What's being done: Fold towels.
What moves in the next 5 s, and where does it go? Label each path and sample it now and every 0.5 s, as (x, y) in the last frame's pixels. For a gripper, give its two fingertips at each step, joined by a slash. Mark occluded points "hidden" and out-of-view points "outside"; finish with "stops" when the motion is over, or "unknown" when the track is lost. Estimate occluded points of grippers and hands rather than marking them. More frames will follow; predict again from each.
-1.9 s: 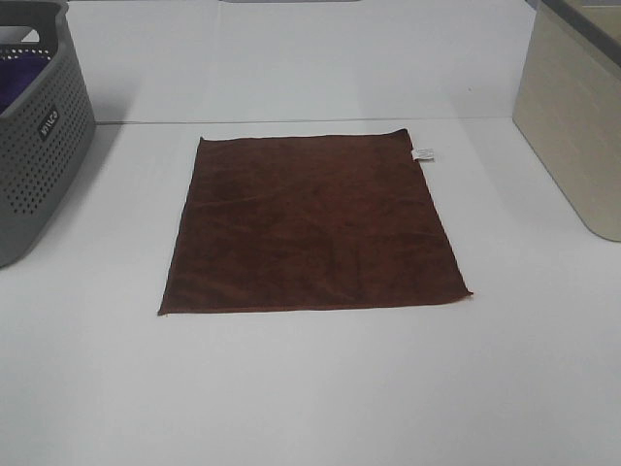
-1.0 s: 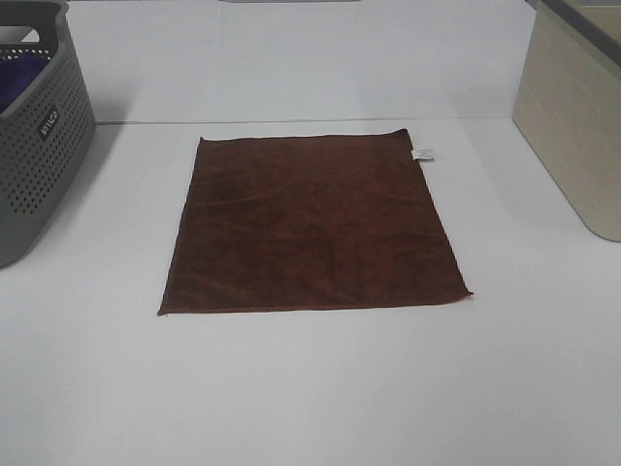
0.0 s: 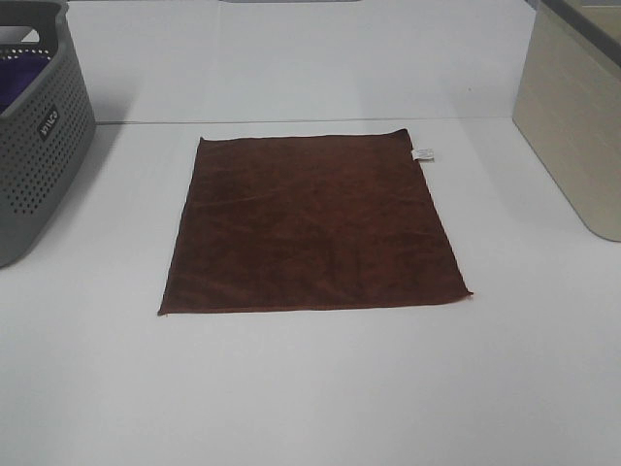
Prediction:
left gripper: outside outside outside outside outside outside outside outside (63, 244)/(2, 280) (107, 224)/(55, 261) (142, 232)/(95, 267)
right gripper: outside outside outside outside outside outside outside outside (566, 184)/(619, 198) (532, 202)/(588, 217) (471, 223)/(524, 241)

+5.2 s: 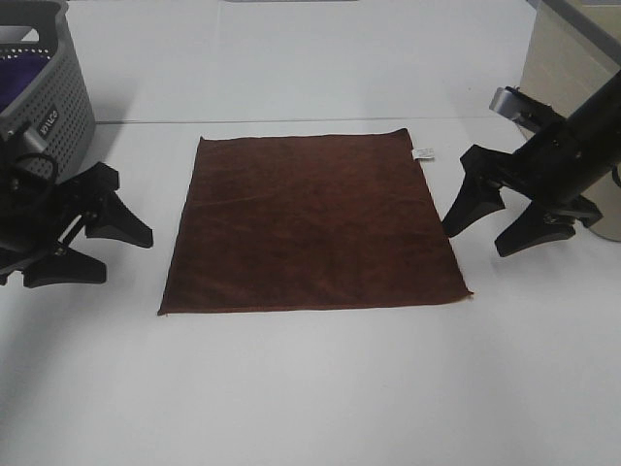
brown towel: (311, 225) (312, 225) (313, 223) (310, 226) (306, 262) (302, 272) (299, 238) (299, 229) (300, 220) stops
left gripper: (151, 239)/(106, 274) (196, 248)/(154, 276) (219, 260)/(191, 285) (214, 297)/(210, 304) (190, 343)/(181, 354) (177, 338)/(167, 351) (189, 243)/(180, 252) (200, 214)/(192, 222) (211, 185)/(204, 192) (231, 190)/(188, 205) (239, 182)/(182, 200)
right gripper: (445, 231)/(498, 249) (421, 248)/(467, 273) (410, 252)/(445, 274) (418, 274)/(425, 280) (429, 321)/(436, 328) (434, 318)/(441, 325) (426, 224)/(432, 230) (410, 199)/(417, 205) (395, 175)/(402, 180) (385, 171)/(428, 191) (391, 157)/(446, 181)

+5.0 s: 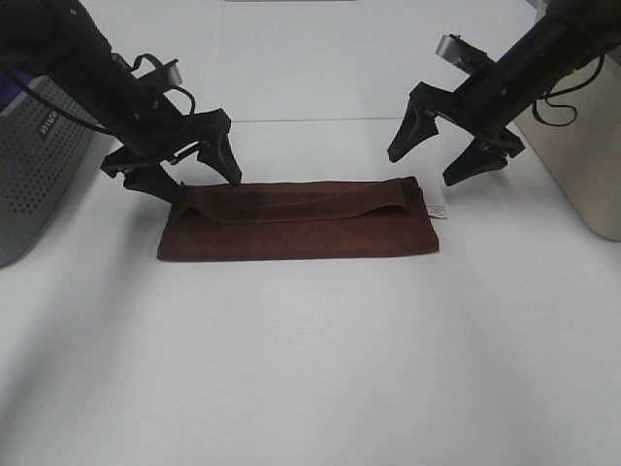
brown towel: (300, 221) (300, 221) (298, 221) (288, 220) (244, 213) (279, 213) (285, 218) (292, 216) stops
left gripper: (239, 182)/(182, 200) (205, 198)/(147, 216) (199, 210)/(165, 222) (192, 213)/(186, 217) (165, 169)/(160, 173) (288, 165)/(282, 168) (321, 191)/(312, 196) (339, 128)/(292, 159) (286, 99)/(235, 128) (263, 98)/(212, 125) (263, 102)/(212, 129)
right gripper: (391, 157)/(446, 181) (396, 172)/(453, 196) (398, 175)/(455, 199) (399, 175)/(455, 199) (400, 177)/(456, 199) (398, 175)/(455, 199) (397, 173)/(454, 200) (377, 150)/(429, 187) (298, 143)/(349, 179) (276, 155)/(321, 189) (320, 174)/(361, 207)

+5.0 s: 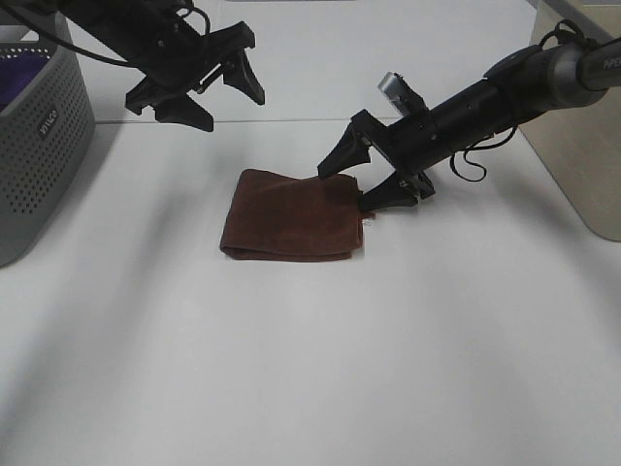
left gripper: (263, 102)/(212, 129) (254, 100)/(200, 124) outside outside outside outside outside outside outside outside outside
right gripper: (320, 174)/(361, 207) (350, 153)/(400, 176) (446, 173)/(487, 195) (547, 195)/(578, 218) outside outside outside outside outside outside outside

